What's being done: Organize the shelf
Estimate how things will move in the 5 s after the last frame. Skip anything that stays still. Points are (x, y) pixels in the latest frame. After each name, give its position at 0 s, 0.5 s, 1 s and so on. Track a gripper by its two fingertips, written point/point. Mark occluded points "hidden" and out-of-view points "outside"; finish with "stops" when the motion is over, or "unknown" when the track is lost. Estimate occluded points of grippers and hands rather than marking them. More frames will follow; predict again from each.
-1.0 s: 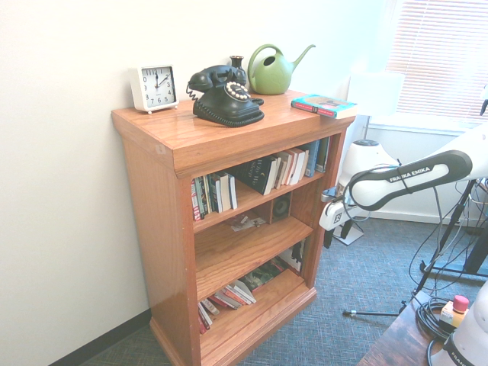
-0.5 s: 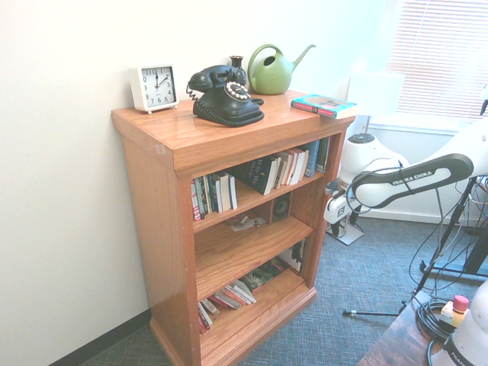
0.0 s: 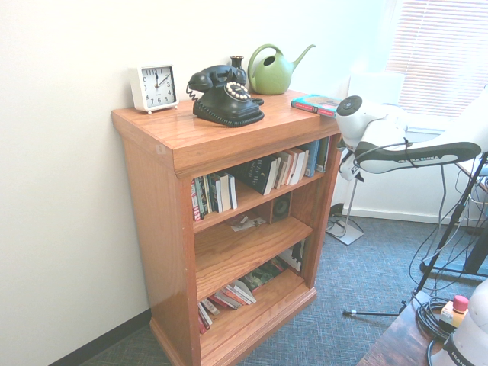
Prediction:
teal and red book: (323, 106) (323, 106) (323, 106) hidden hidden (323, 106) (323, 106) (323, 106) hidden (330, 93) (341, 109)
robot gripper: (362, 181)/(351, 165) (353, 139)/(352, 115) (342, 129)/(343, 106) (335, 124)/(336, 101) (335, 124)/(335, 101) (333, 121)/(334, 98) (330, 117)/(332, 96) (330, 112)/(331, 104) (332, 111)/(334, 103) (337, 110)/(342, 104) (352, 128)/(358, 124)

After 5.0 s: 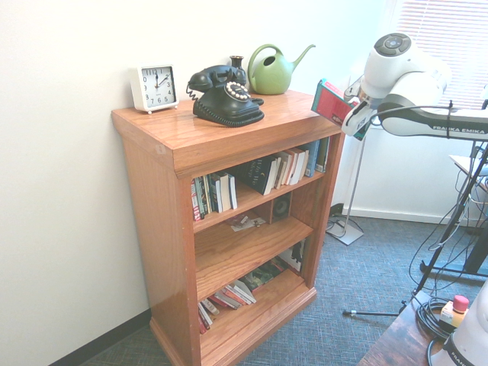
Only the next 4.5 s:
teal and red book: (341, 109) (337, 149) (314, 178) (286, 186) (273, 191) (269, 188) (259, 189) (253, 188) (249, 188) (246, 187)
robot gripper: (352, 128)/(358, 124) (349, 169)/(354, 165) (329, 200)/(334, 196) (302, 210)/(308, 206) (286, 217)/(292, 212) (281, 213)/(287, 209) (269, 213)/(275, 209) (262, 212)/(268, 208) (257, 211)/(263, 208) (252, 211)/(258, 207)

